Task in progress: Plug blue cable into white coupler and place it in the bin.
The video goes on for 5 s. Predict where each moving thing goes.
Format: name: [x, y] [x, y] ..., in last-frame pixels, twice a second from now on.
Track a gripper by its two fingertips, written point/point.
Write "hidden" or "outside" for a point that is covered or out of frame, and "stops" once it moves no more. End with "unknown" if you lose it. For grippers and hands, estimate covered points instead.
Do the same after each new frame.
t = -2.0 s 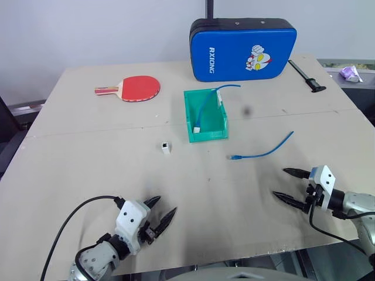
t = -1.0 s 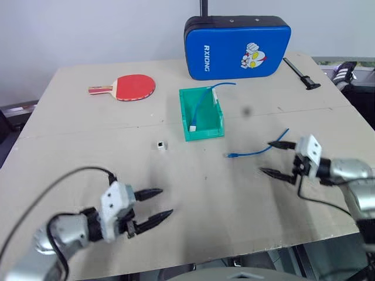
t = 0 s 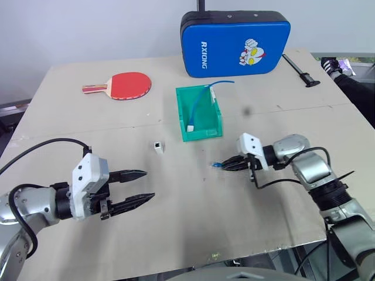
blue network cable: [249, 157] [249, 157] [249, 157] [246, 157] [246, 157] [236, 164] [240, 164] [240, 163] [242, 159] [249, 150] [256, 141]
left gripper: [147, 173]/[155, 194] [149, 174]/[156, 196] [149, 174]/[156, 195] [148, 175]/[156, 197] [148, 174]/[155, 196] [147, 179]/[154, 200] [178, 164]/[183, 183] [198, 163]/[201, 175] [208, 167]/[210, 170] [220, 163]/[221, 165] [231, 158]/[233, 160]
right gripper: [221, 163]/[221, 168] [216, 162]/[214, 166] [220, 159]/[221, 166] [217, 160]/[216, 167] [217, 162]/[216, 166] [204, 164]/[204, 173] [232, 165]/[229, 187] [257, 164]/[249, 189] [258, 161]/[249, 183] [245, 153]/[240, 167] [232, 145]/[230, 151]

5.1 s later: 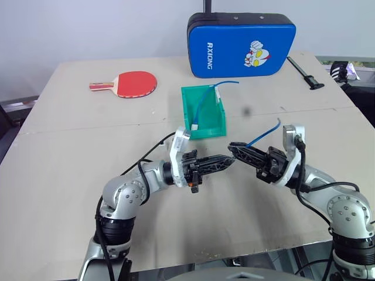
blue network cable: [258, 139] [265, 126] [263, 118] [263, 113] [264, 112] [253, 103] [245, 96] [243, 100] [237, 99] [224, 95] [225, 99]
white coupler: [163, 145] [163, 145] [163, 145] [163, 145] [161, 145] [187, 138] [207, 132] [206, 134] [206, 138] hidden hidden
left gripper: [233, 157]/[235, 159] [203, 153]/[213, 156] [165, 148]/[187, 151] [152, 143]/[174, 145] [158, 143]/[165, 143] [184, 134]/[192, 137] [204, 127]/[212, 131] [204, 130]/[211, 134] [202, 134]/[209, 138] [198, 134]/[205, 138] [199, 132]/[206, 136]
right gripper: [229, 143]/[228, 148] [228, 136]/[227, 140] [227, 126]/[225, 131] [226, 121]/[223, 125] [226, 120]/[223, 125] [213, 114]/[210, 120] [203, 110]/[199, 116] [204, 116]/[200, 120] [202, 122]/[199, 127] [196, 125]/[193, 131] [197, 126]/[195, 131]

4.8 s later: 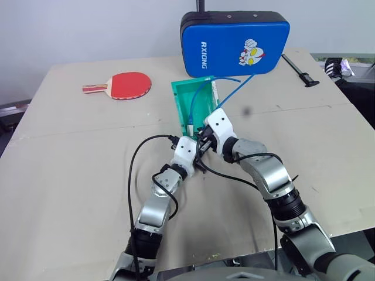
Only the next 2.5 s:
blue network cable: [224, 101] [226, 96] [231, 74] [207, 62] [203, 84] [206, 85]
white coupler: hidden hidden hidden [193, 111] [188, 117] [195, 117]
left gripper: [198, 135]/[205, 138] [200, 128]/[208, 132] [178, 107]/[206, 120] [143, 114]/[171, 122] [147, 129]/[174, 140] [151, 168]/[175, 183]
right gripper: [197, 128]/[195, 134] [197, 122]/[195, 127] [202, 105]/[199, 110] [187, 94]/[185, 98] [214, 89]/[200, 107] [268, 153]/[258, 173]

